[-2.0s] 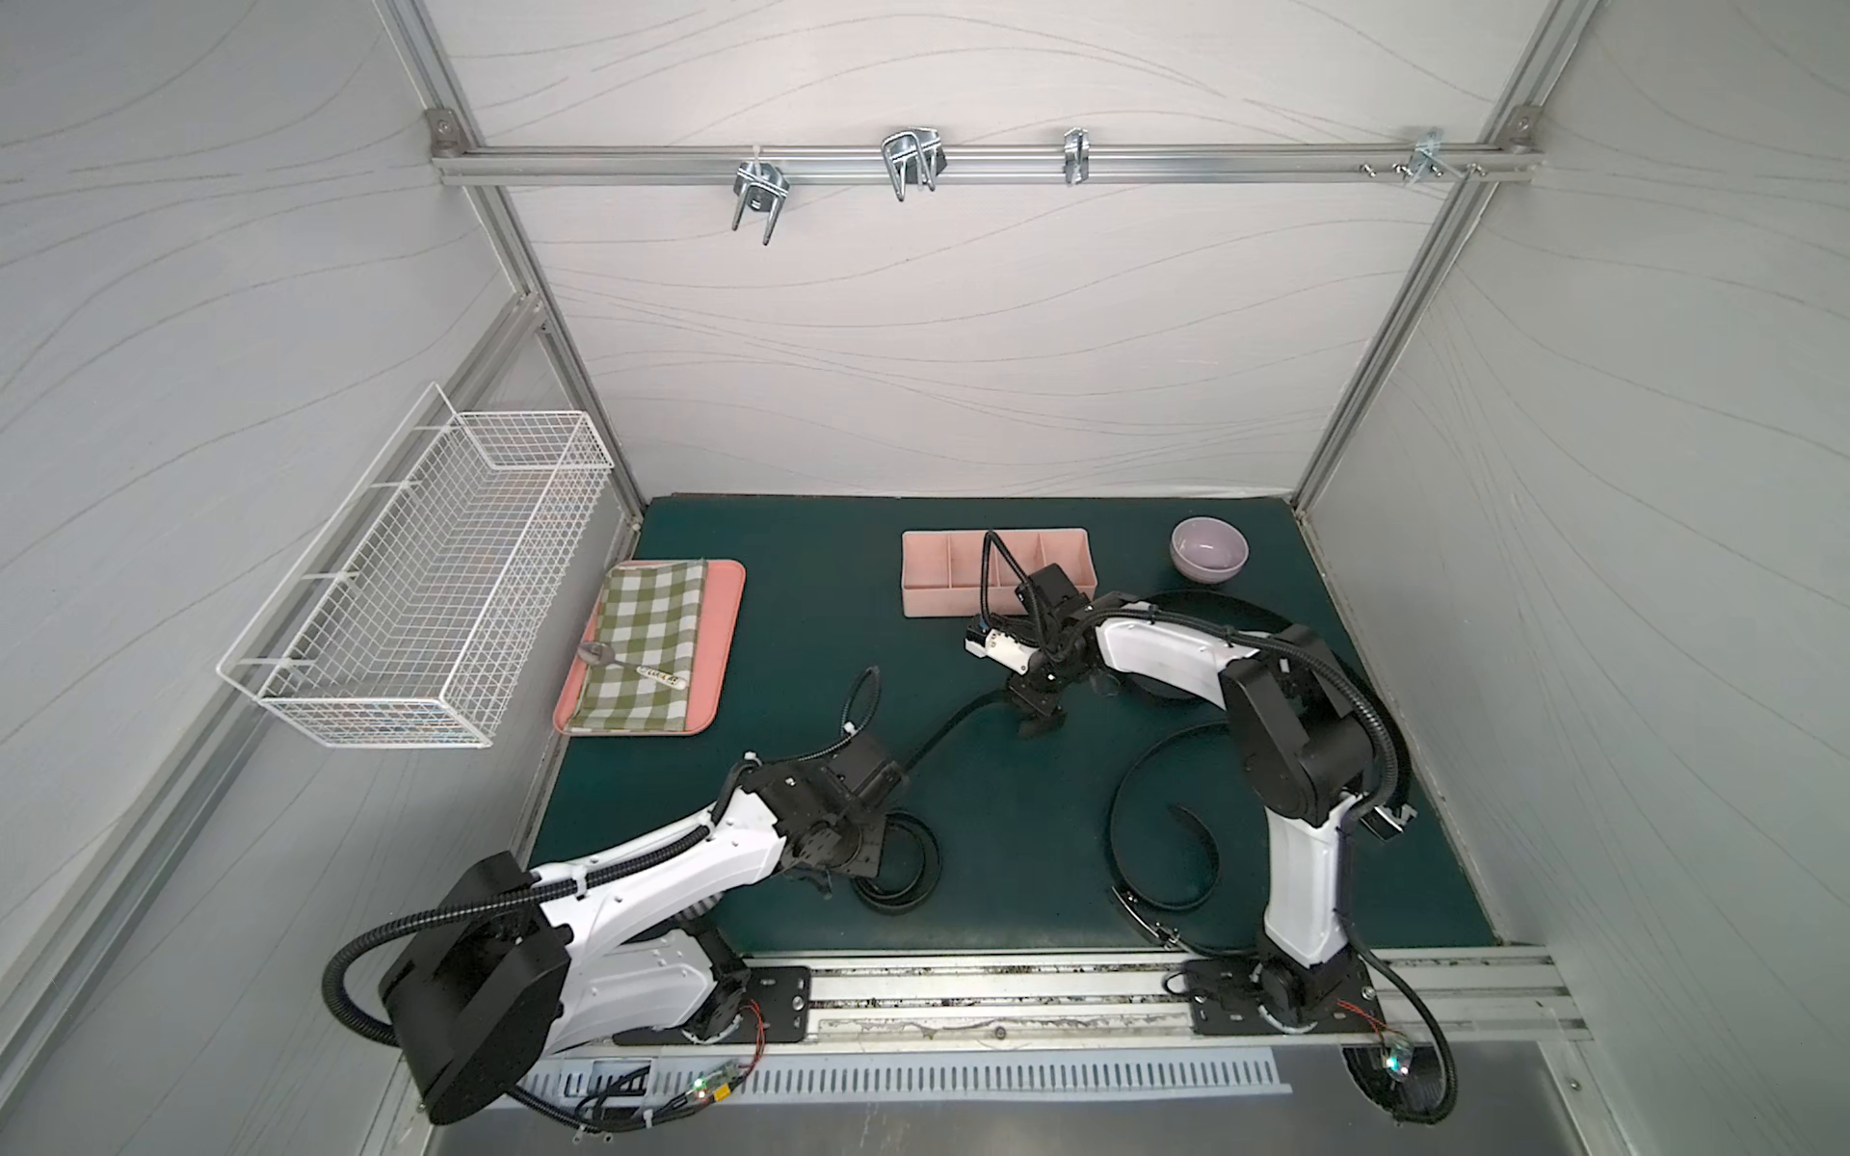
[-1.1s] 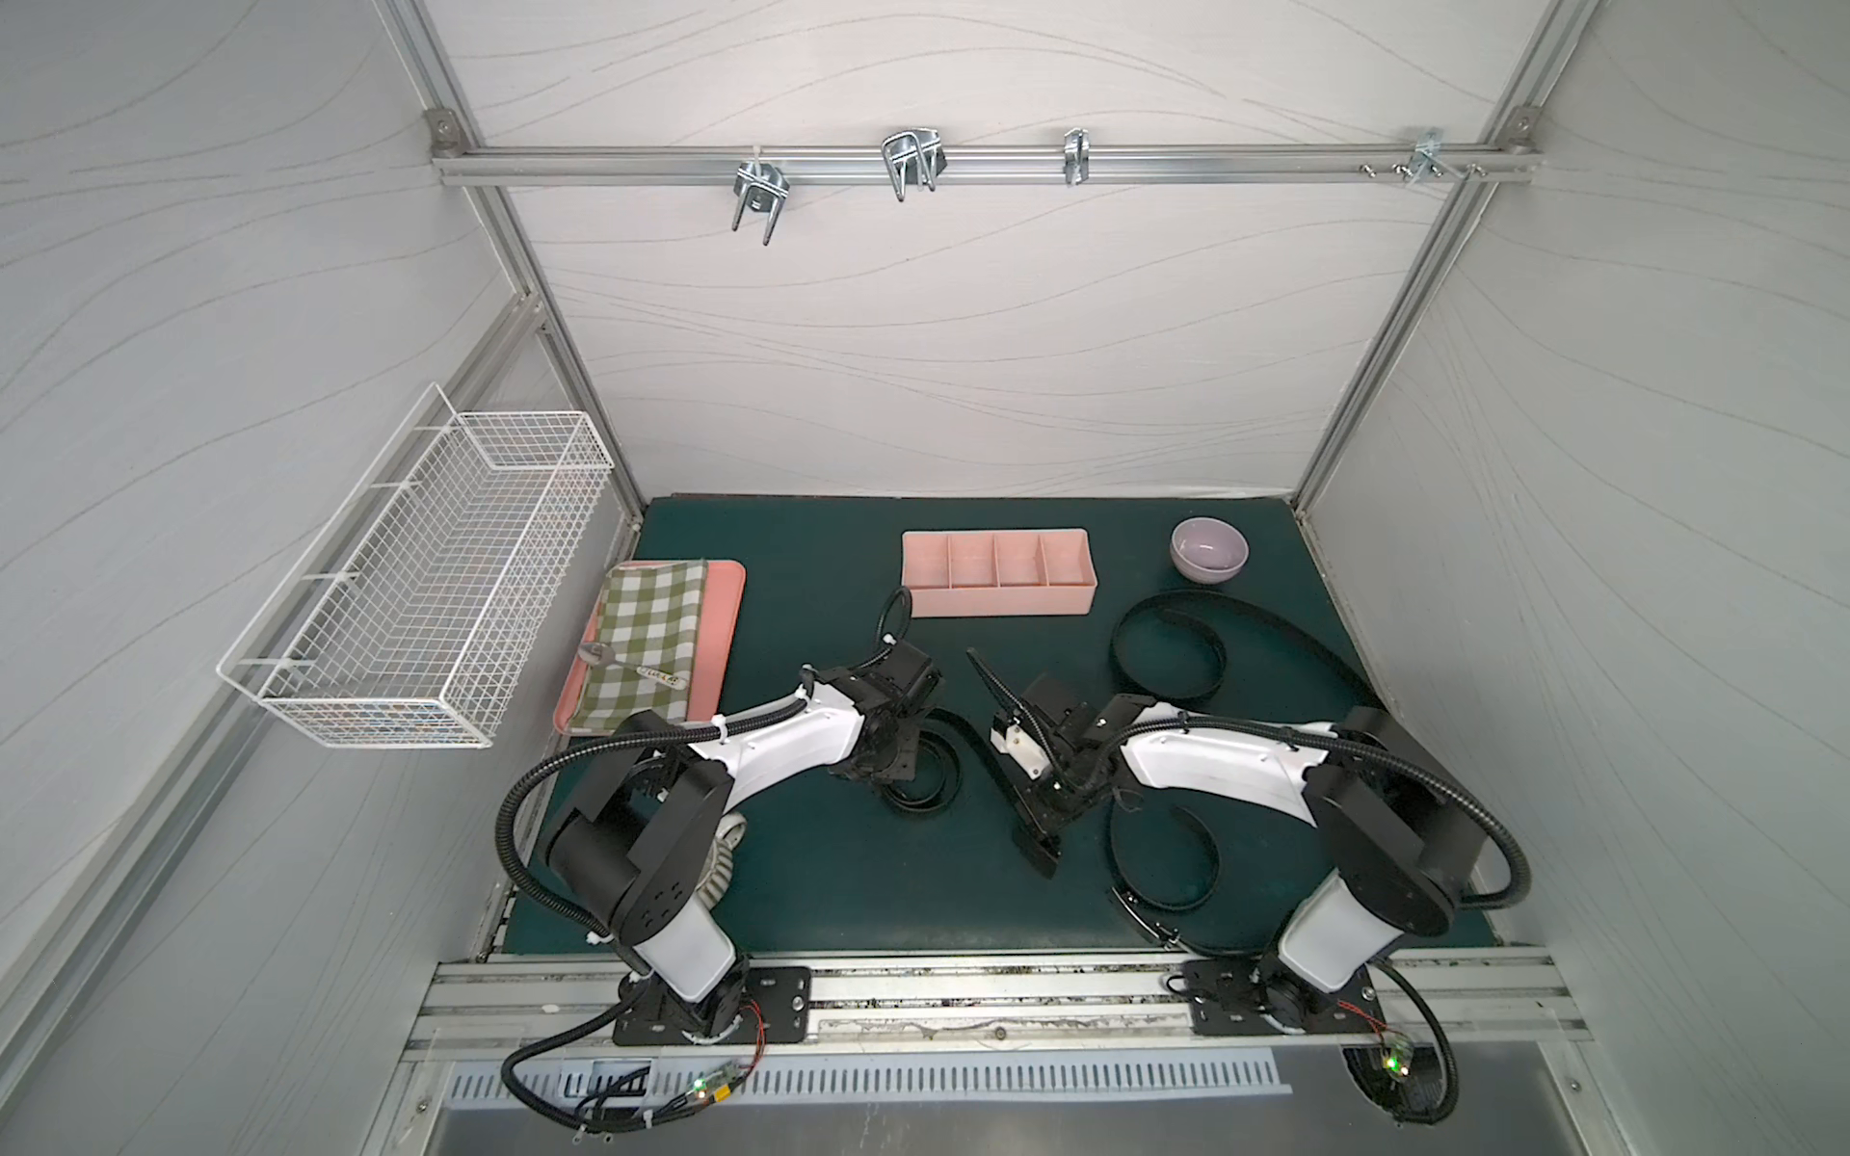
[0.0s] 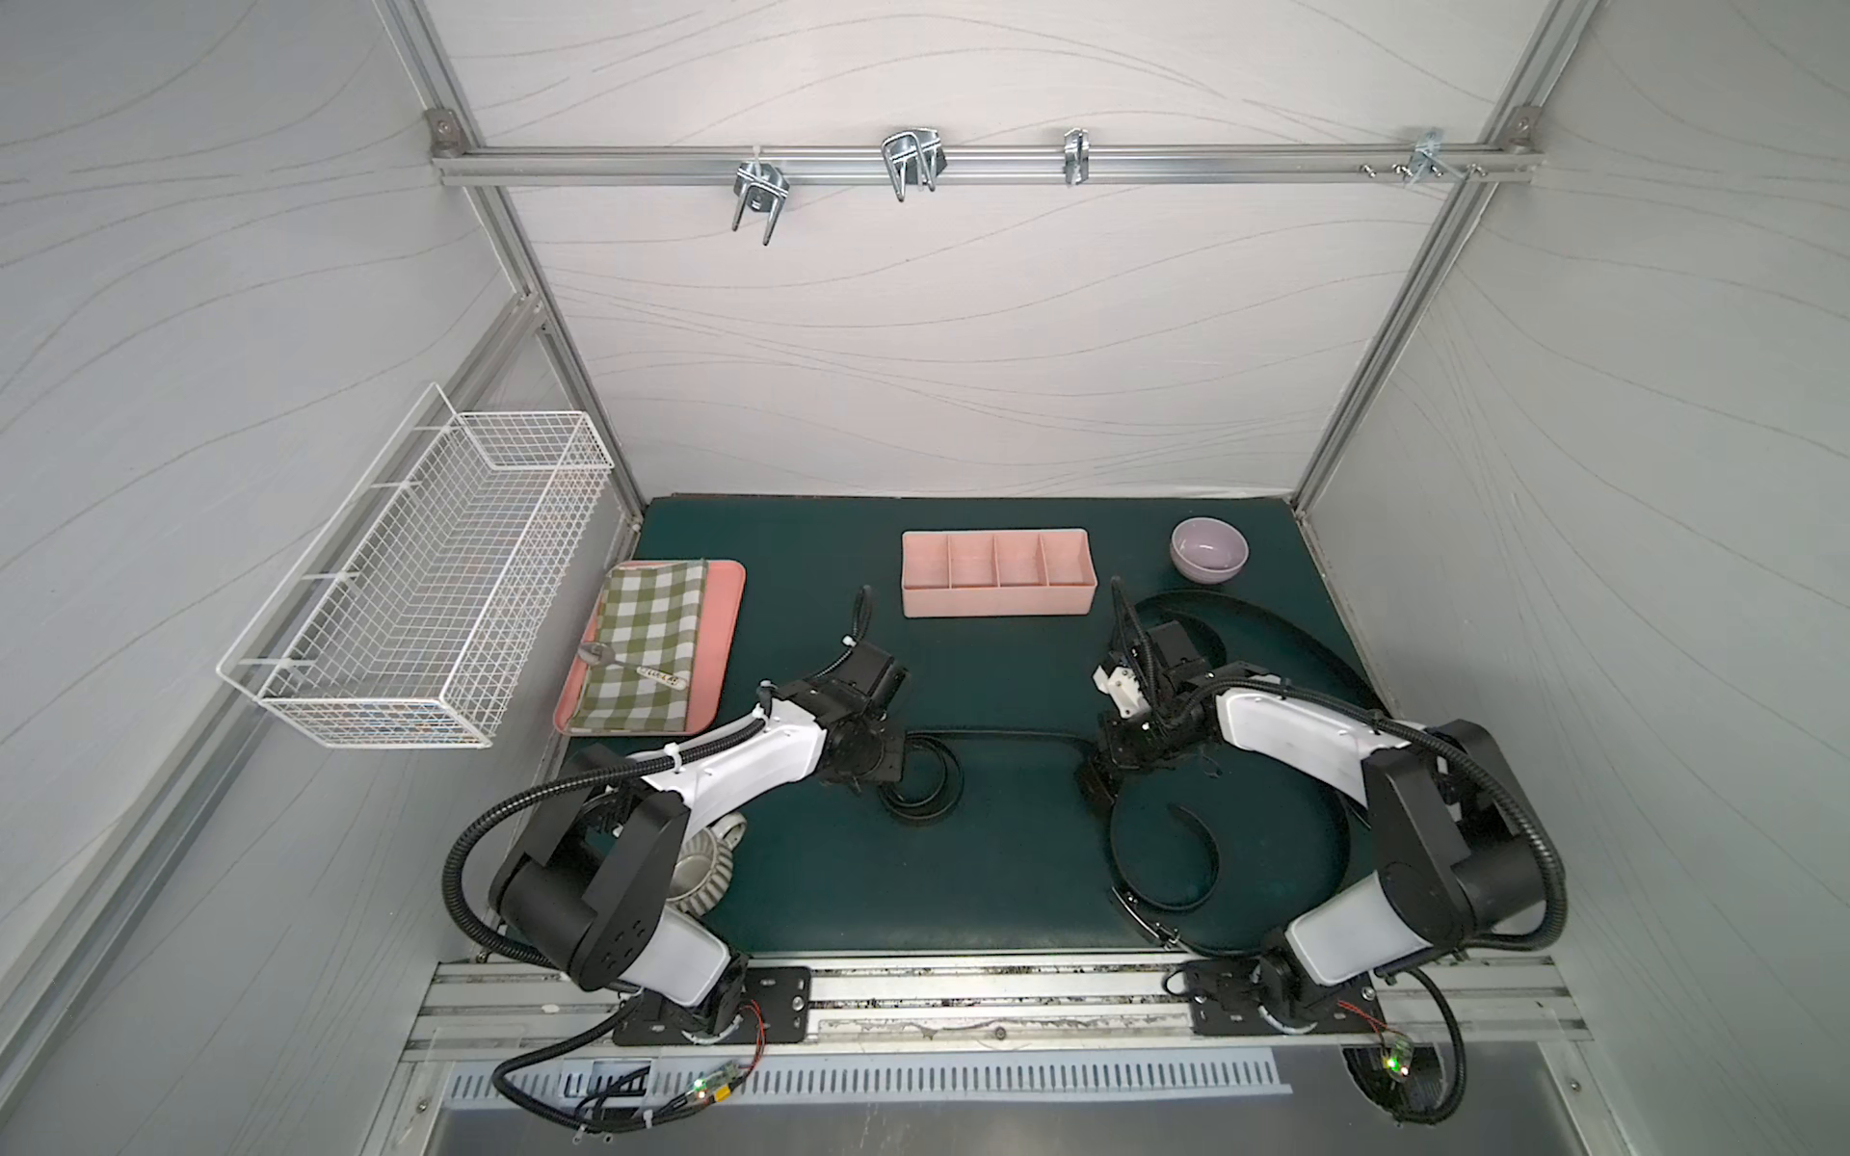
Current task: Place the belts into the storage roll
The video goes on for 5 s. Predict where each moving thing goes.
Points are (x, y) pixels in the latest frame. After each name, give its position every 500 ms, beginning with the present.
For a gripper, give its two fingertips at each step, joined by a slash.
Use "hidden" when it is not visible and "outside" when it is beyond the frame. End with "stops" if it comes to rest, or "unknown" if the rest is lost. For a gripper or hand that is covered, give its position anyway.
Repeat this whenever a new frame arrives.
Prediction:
black belt with dark buckle: (977, 775) (977, 775) (978, 775) (980, 775) (984, 769) (976, 765) (951, 763) stops
left gripper: (876, 783)/(887, 780) (879, 786)/(890, 783) (880, 788)/(892, 785) (882, 789)/(893, 786) (880, 791)/(891, 788) (883, 773)/(895, 770) (893, 725)/(905, 722) (903, 725)/(915, 724) (914, 725)/(925, 725) (924, 727)/(936, 727) (934, 733)/(946, 733)
right gripper: (1099, 772)/(1110, 766) (1099, 769)/(1110, 763) (1100, 764)/(1111, 759) (1101, 760)/(1113, 754) (1114, 758)/(1126, 752) (1080, 791)/(1092, 789) (977, 876)/(989, 881) (975, 827)/(989, 835) (973, 779)/(989, 789) (975, 737)/(992, 749) (994, 725)/(1011, 739)

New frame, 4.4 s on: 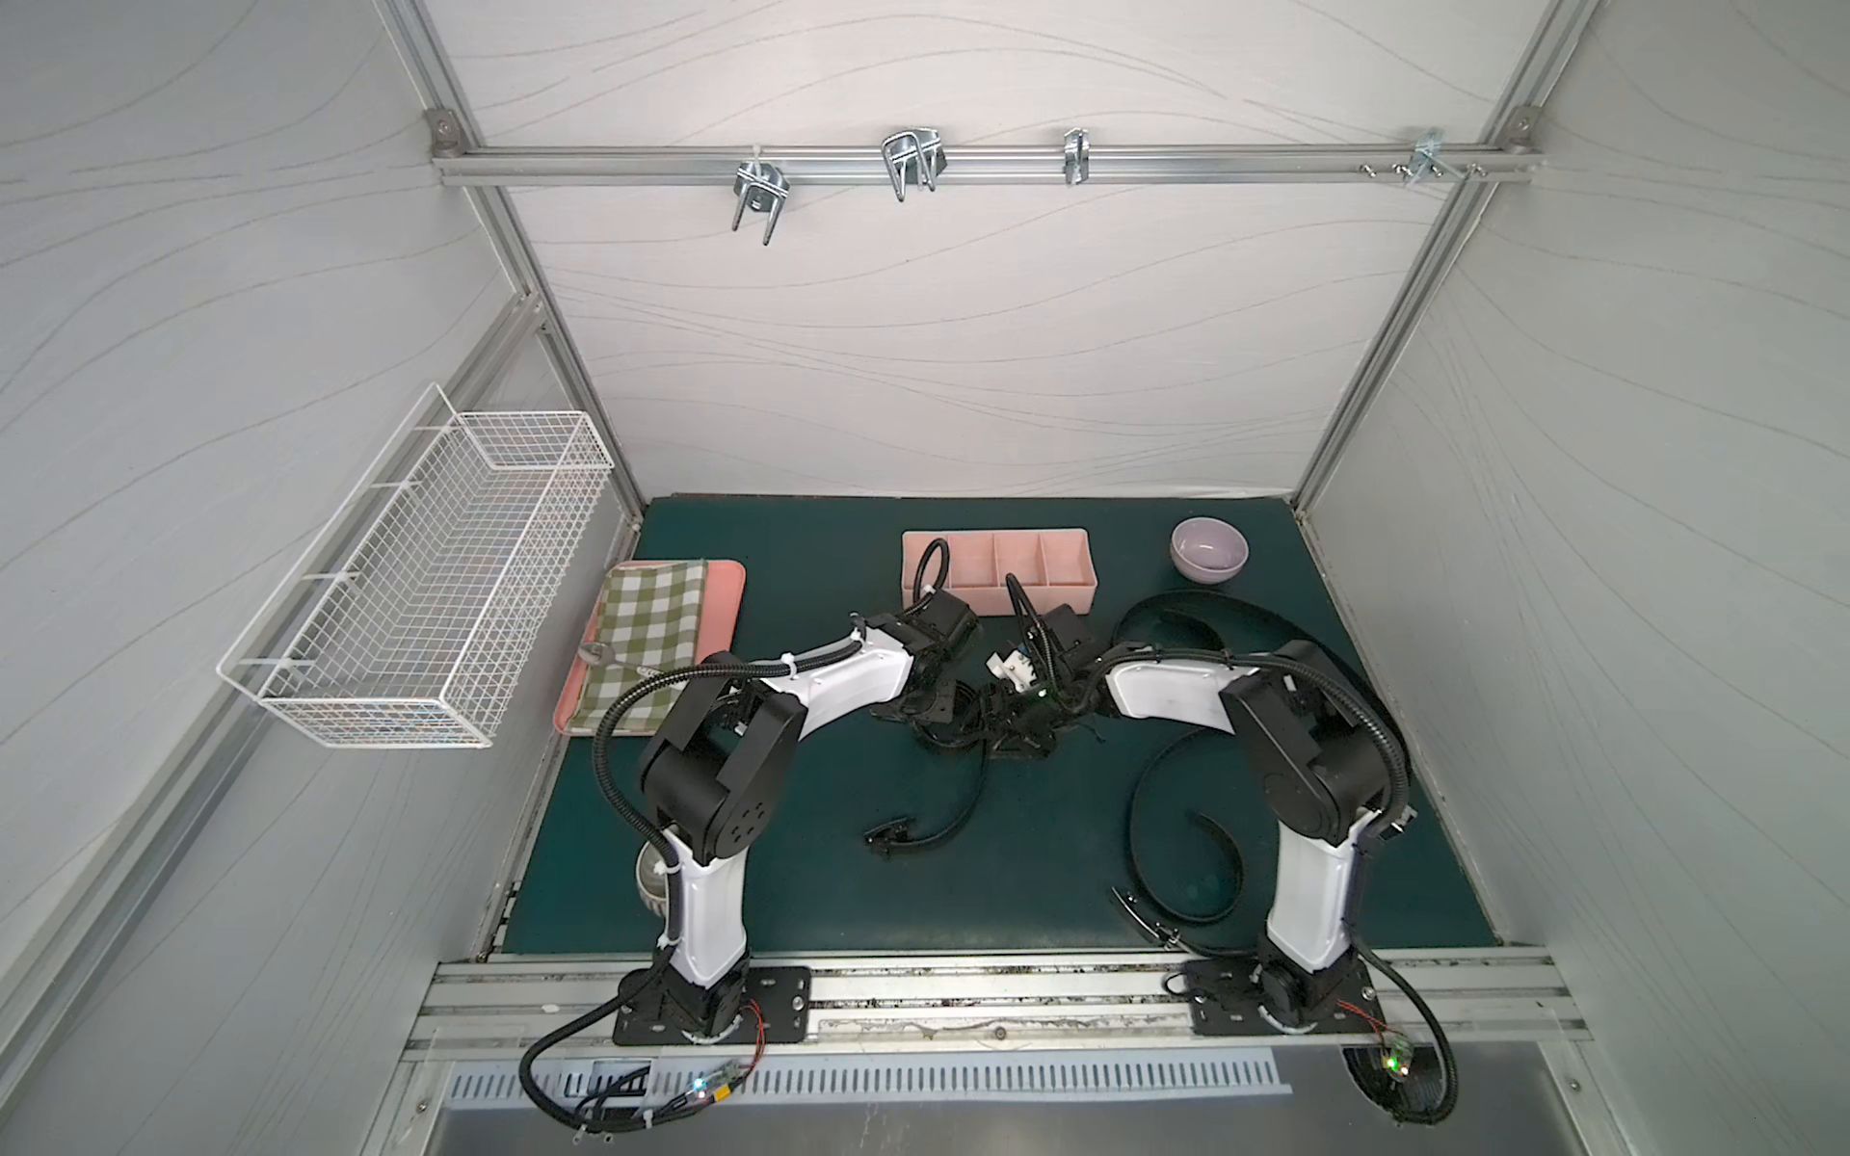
black belt with dark buckle: (931, 763) (944, 763) (958, 763) (969, 763) (971, 763) (973, 769) (975, 775) (977, 780) (990, 772) (1002, 767) (1010, 772)
left gripper: (922, 725)/(934, 725) (932, 732)/(944, 732) (943, 738)/(954, 738) (952, 743)/(963, 743) (954, 746)/(966, 746) (953, 755)/(963, 739) (952, 765)/(960, 732) (951, 775)/(957, 725) (951, 810)/(960, 767) (952, 838)/(964, 804) (956, 836)/(970, 820)
right gripper: (971, 740)/(989, 751) (990, 727)/(1007, 741) (1008, 715)/(1026, 731) (1021, 709)/(1039, 726) (1012, 731)/(1029, 743) (1018, 740)/(1034, 748) (1023, 749)/(1039, 752) (1029, 757)/(1044, 757) (1044, 740)/(1058, 740) (1055, 727)/(1069, 727) (1057, 733)/(1071, 733)

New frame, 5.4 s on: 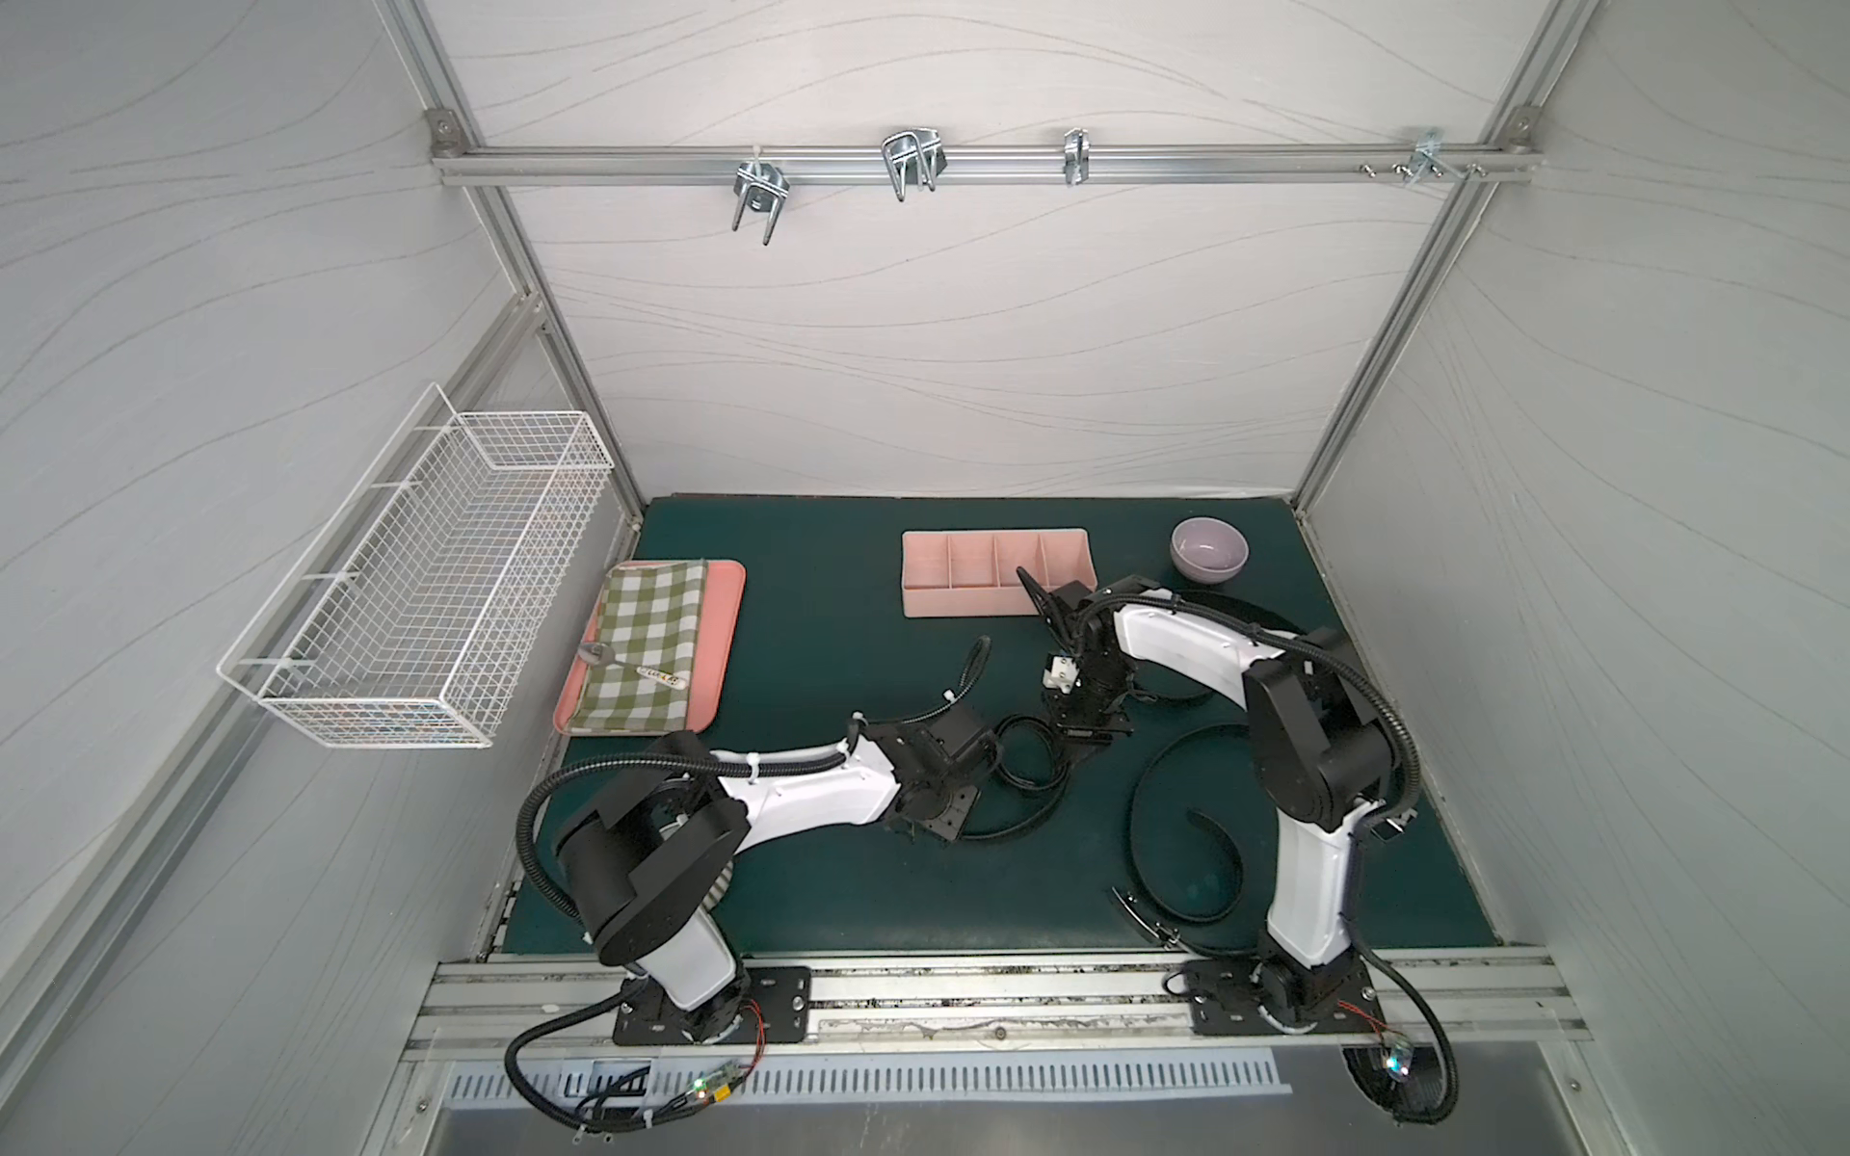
black belt with dark buckle: (1015, 775) (1012, 780) (1010, 786) (1013, 789) (1023, 789) (1026, 789) (1026, 789) (1026, 789) (1023, 793) (1020, 798) (1012, 812)
left gripper: (951, 838)/(963, 827) (951, 857)/(965, 837) (951, 876)/(967, 847) (951, 870)/(969, 838) (951, 827)/(971, 801) (951, 835)/(966, 775) (986, 827)/(991, 783) (991, 818)/(1002, 790) (991, 812)/(1005, 798) (989, 812)/(1003, 801) (977, 818)/(991, 812)
right gripper: (1064, 740)/(1078, 740) (1060, 748)/(1075, 747) (1057, 755)/(1071, 753) (1056, 762)/(1070, 759) (1058, 766)/(1072, 763) (1058, 766)/(1072, 763) (1058, 766)/(1072, 763) (1058, 768)/(1072, 765) (1058, 778)/(1073, 775) (1058, 783)/(1078, 780) (1075, 682)/(1110, 702)

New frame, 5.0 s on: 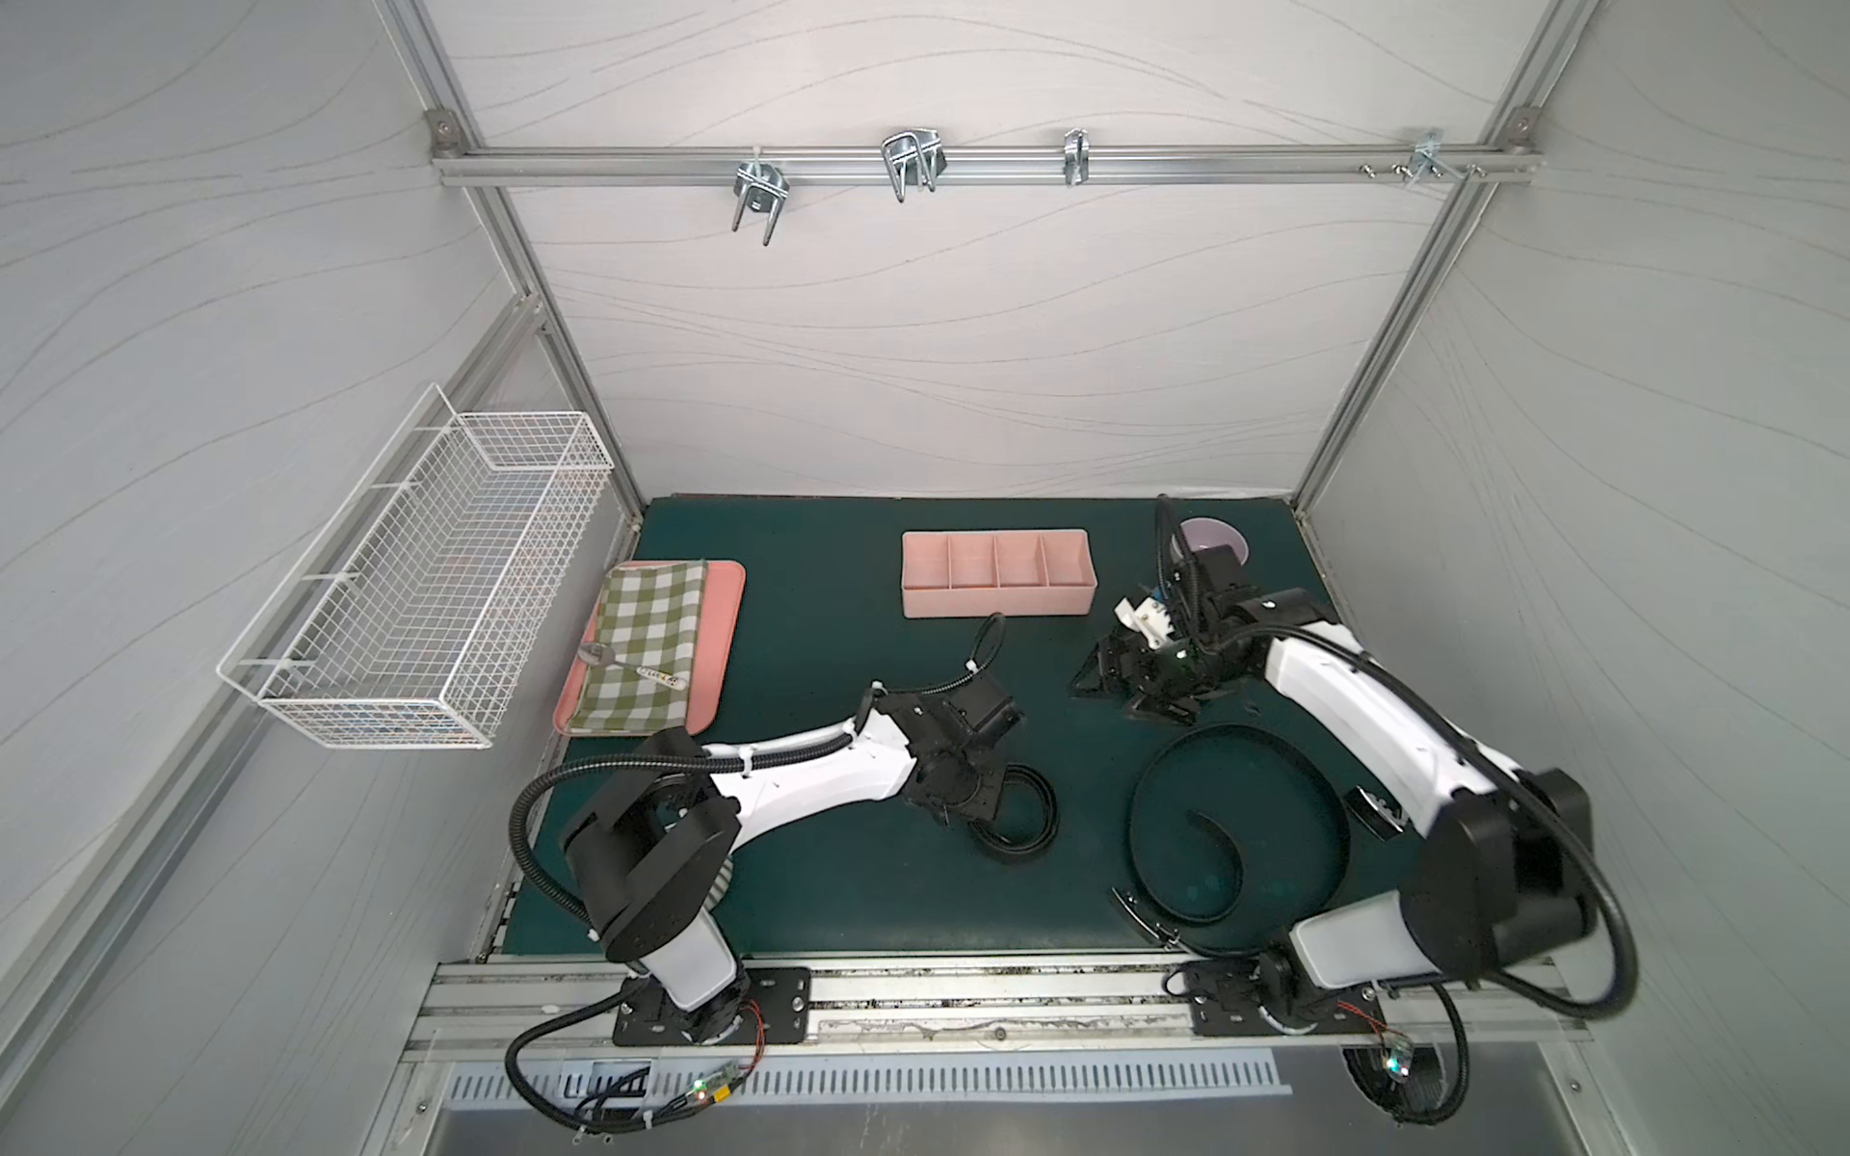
black belt with dark buckle: (1012, 812) (1015, 731) (1010, 735) (1006, 739) (1003, 743) (1005, 744) (1013, 749) (1033, 717) (1058, 659) (1072, 627) (1080, 572)
left gripper: (977, 818)/(991, 812) (971, 717)/(986, 711) (966, 719)/(982, 713) (961, 721)/(977, 715) (957, 722)/(974, 717) (955, 724)/(979, 715) (961, 705)/(988, 695) (940, 685)/(955, 671) (896, 676)/(893, 653) (899, 688)/(896, 665) (901, 707)/(898, 682)
right gripper: (1075, 682)/(1110, 702) (1072, 780)/(1101, 806) (1034, 780)/(1064, 797) (996, 780)/(1027, 788) (966, 779)/(997, 779) (974, 776)/(996, 776) (982, 776)/(1000, 776) (1011, 735)/(1026, 739) (1052, 665)/(1064, 676) (1067, 633)/(1078, 644) (1074, 575)/(1083, 587)

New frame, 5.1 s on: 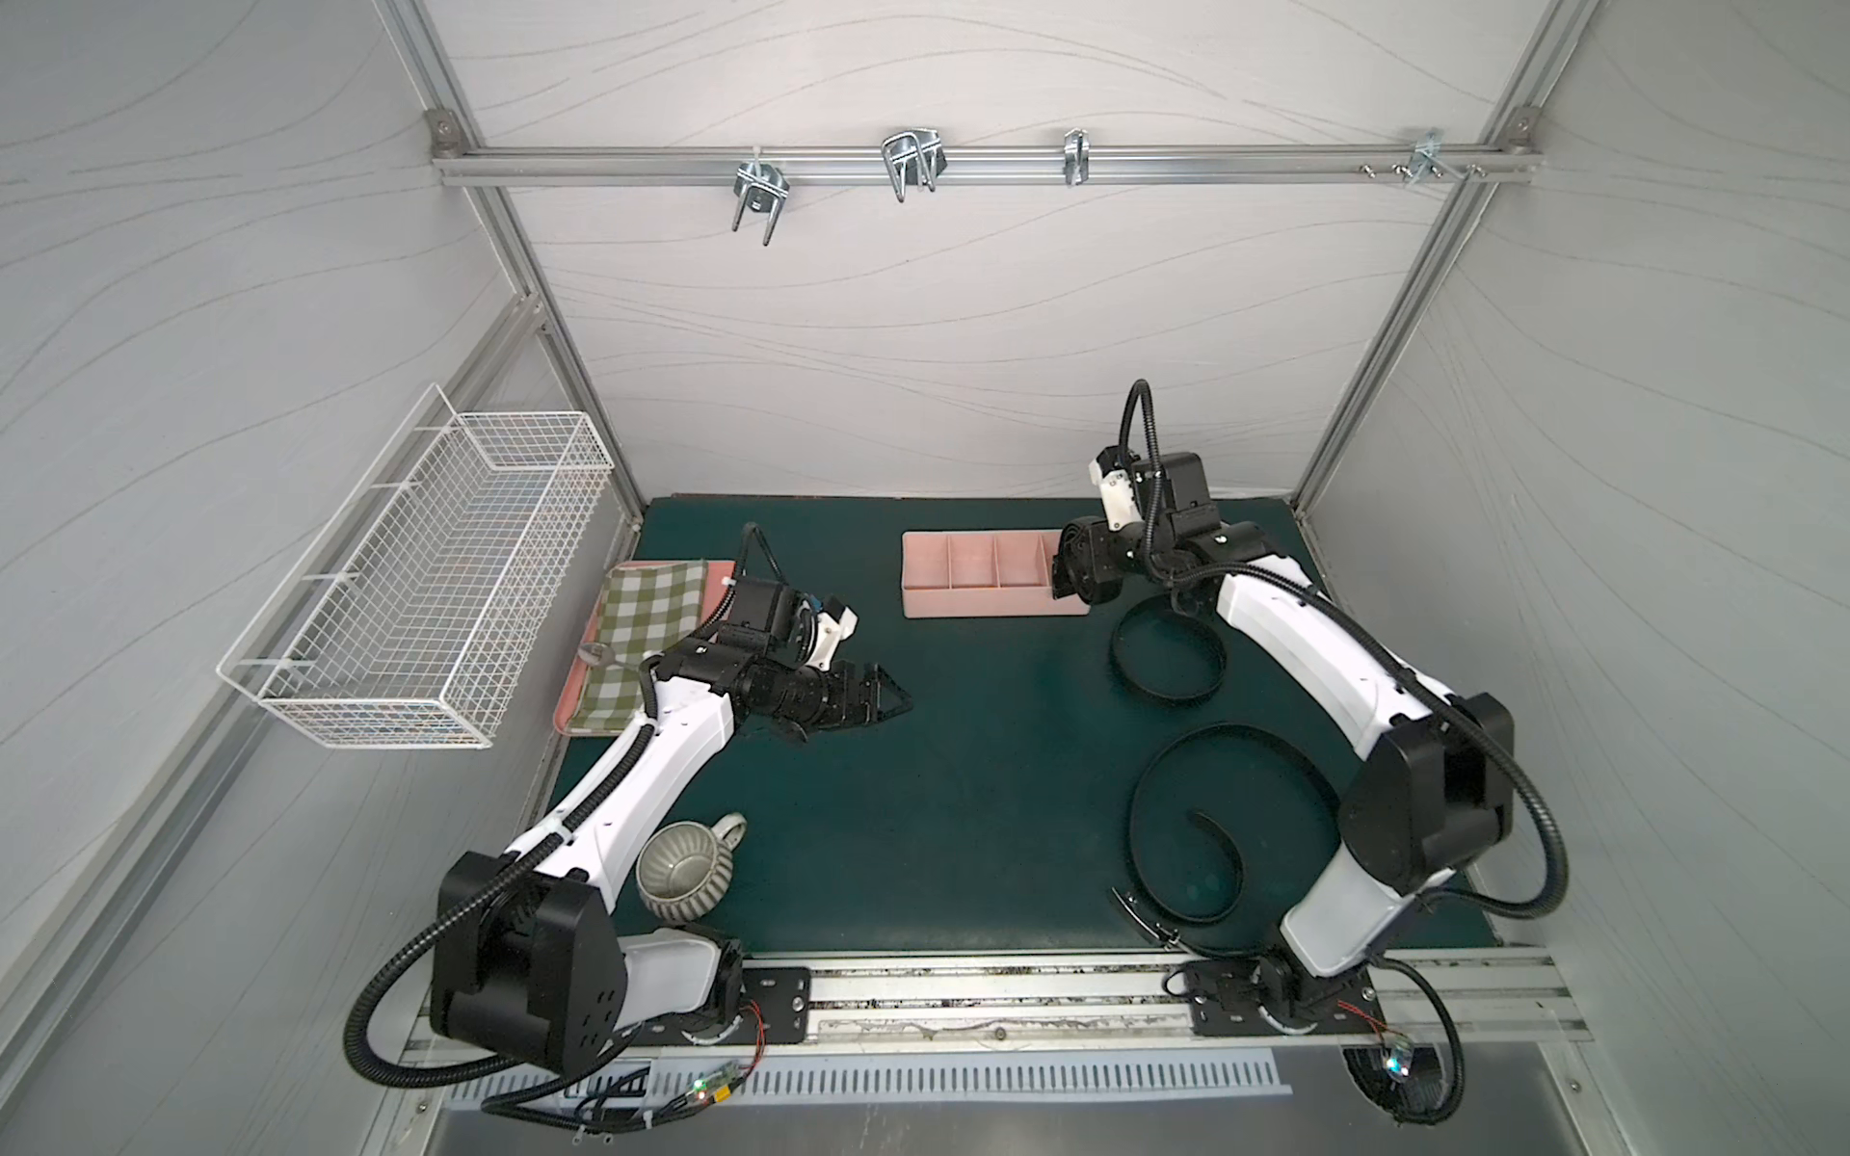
black belt with metal buckle: (1229, 841) (1229, 841) (1229, 841) (1229, 841) (1229, 841) (1229, 841) (1229, 841) (1229, 841) (1229, 841) (1229, 841) (1156, 820)
left gripper: (902, 711)/(899, 685) (908, 708)/(902, 682) (905, 696)/(902, 673) (905, 691)/(899, 668) (896, 685)/(893, 659) (899, 688)/(896, 662) (894, 686)/(891, 659) (906, 696)/(904, 669) (946, 730)/(946, 702) (938, 751)/(938, 722) (848, 698)/(837, 669)
right gripper: (1075, 564)/(1084, 575) (1072, 546)/(1081, 558) (1069, 543)/(1078, 555) (1067, 549)/(1075, 561) (1064, 558)/(1075, 566) (1058, 564)/(1075, 572) (1067, 573)/(1078, 596) (1113, 610)/(1123, 635) (1142, 718)/(1170, 742) (1143, 761)/(1161, 768) (1030, 755)/(1044, 755)

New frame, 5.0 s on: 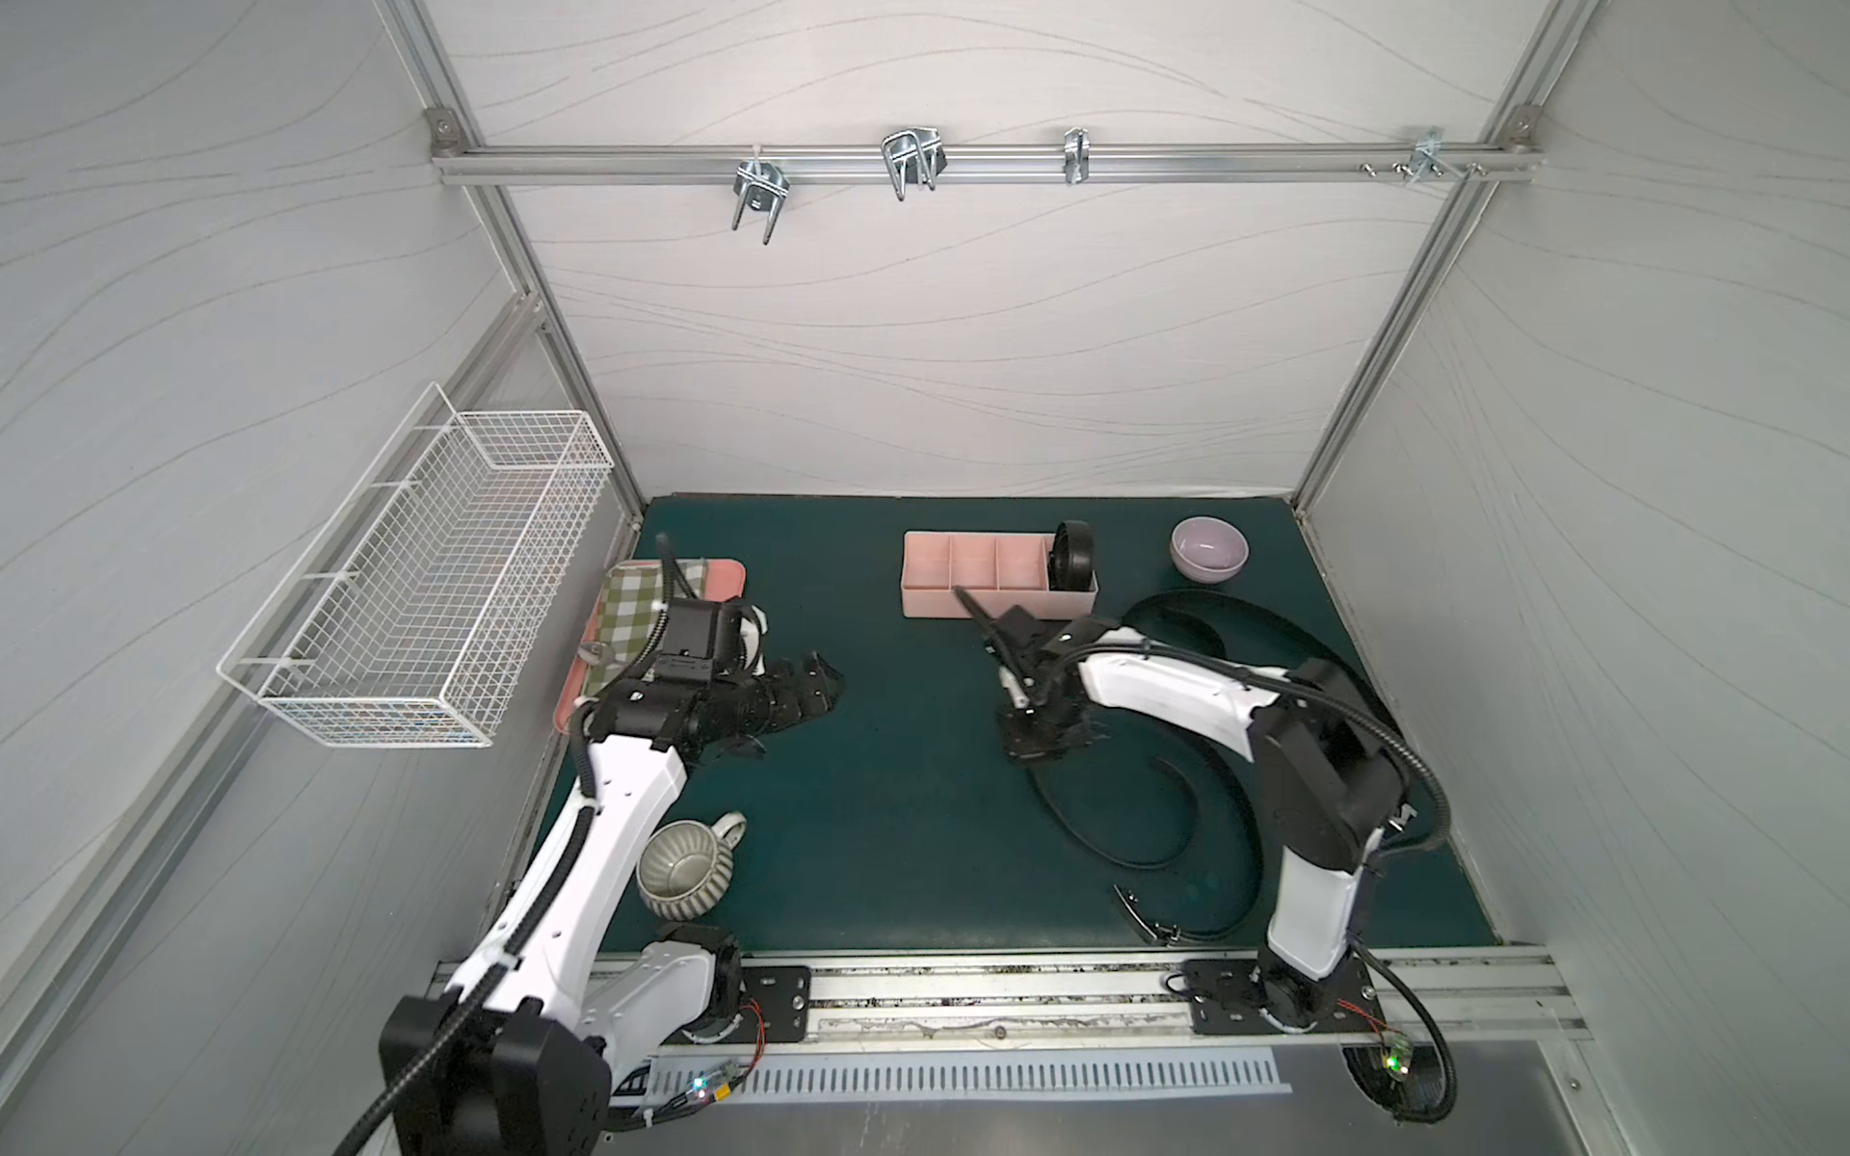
black belt with metal buckle: (1151, 818) (1057, 809) (1026, 806) (1026, 806) (1026, 806) (1026, 806) (1026, 804) (1026, 793) (1021, 775) (989, 783) (989, 786)
left gripper: (841, 694)/(830, 665) (798, 700)/(784, 671) (889, 768)/(898, 737) (953, 803)/(979, 778) (967, 807)/(998, 794) (972, 800)/(1008, 795) (953, 776)/(981, 773) (927, 749)/(941, 746) (912, 714)/(924, 714) (893, 711)/(905, 711) (891, 713)/(902, 713)
right gripper: (1020, 754)/(1035, 754) (975, 824)/(1002, 837) (1046, 747)/(1068, 770) (1095, 694)/(1114, 719) (1099, 705)/(1123, 729) (1100, 716)/(1126, 738) (1093, 733)/(1119, 750) (1085, 750)/(1111, 758) (1094, 779)/(1112, 777) (997, 801)/(1020, 810) (988, 757)/(1011, 776)

